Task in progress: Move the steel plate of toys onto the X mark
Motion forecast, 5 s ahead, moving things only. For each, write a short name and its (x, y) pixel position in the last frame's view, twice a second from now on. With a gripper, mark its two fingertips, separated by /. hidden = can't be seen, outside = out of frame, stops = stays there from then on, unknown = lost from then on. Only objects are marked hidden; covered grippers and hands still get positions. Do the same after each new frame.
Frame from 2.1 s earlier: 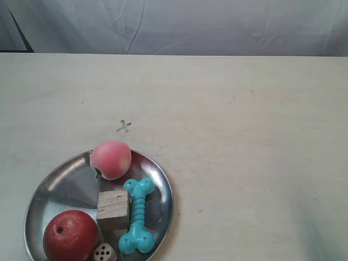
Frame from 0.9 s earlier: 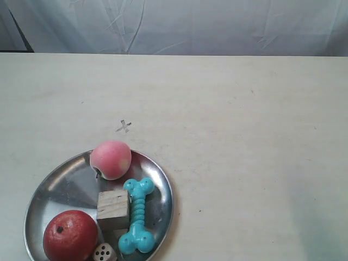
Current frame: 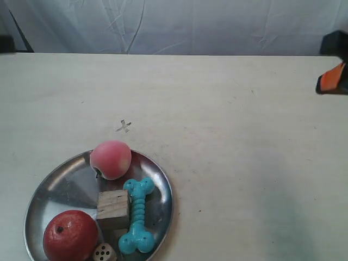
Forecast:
round steel plate of toys: (99, 211) (99, 211) (99, 211) (99, 211) (99, 211) (99, 211) (99, 211) (98, 211) (96, 211) (92, 215) (94, 205)
robot's left gripper: outside (25, 124)/(25, 124) (8, 162)/(30, 163) (15, 198)/(47, 196) (23, 197)/(54, 194) (24, 201)/(55, 197) (29, 211)/(60, 205) (34, 209)/(64, 203) (35, 210)/(46, 209) (37, 208)/(47, 208) (33, 208)/(42, 209)
robot's right gripper: (316, 88)/(316, 88) (216, 131)/(216, 131) (178, 177)/(201, 176) (174, 201)/(199, 203) (156, 219)/(182, 220) (153, 209)/(179, 211) (154, 206)/(179, 208) (147, 213)/(173, 216) (156, 217)/(161, 218) (154, 221)/(159, 222) (150, 248)/(155, 250)

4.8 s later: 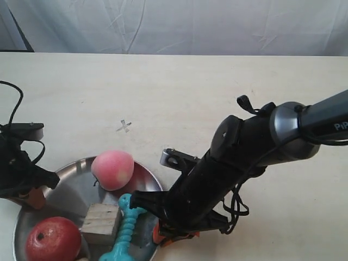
round steel plate of toys: (90, 219) (101, 184) (111, 149) (119, 129) (123, 132) (125, 134) stops
robot's left gripper: (36, 206)/(46, 207) (34, 195)/(40, 196) (44, 149)/(50, 150) (71, 117)/(76, 118) (69, 120)/(84, 120) (46, 112)/(63, 115) outside outside stops
robot's right gripper: (150, 243)/(155, 244) (155, 238)/(160, 239) (162, 163)/(164, 164) (169, 136)/(171, 137) (167, 134)/(181, 139) (180, 121)/(194, 123) (231, 51)/(231, 51) (242, 109)/(242, 109) (307, 97)/(307, 97) outside outside

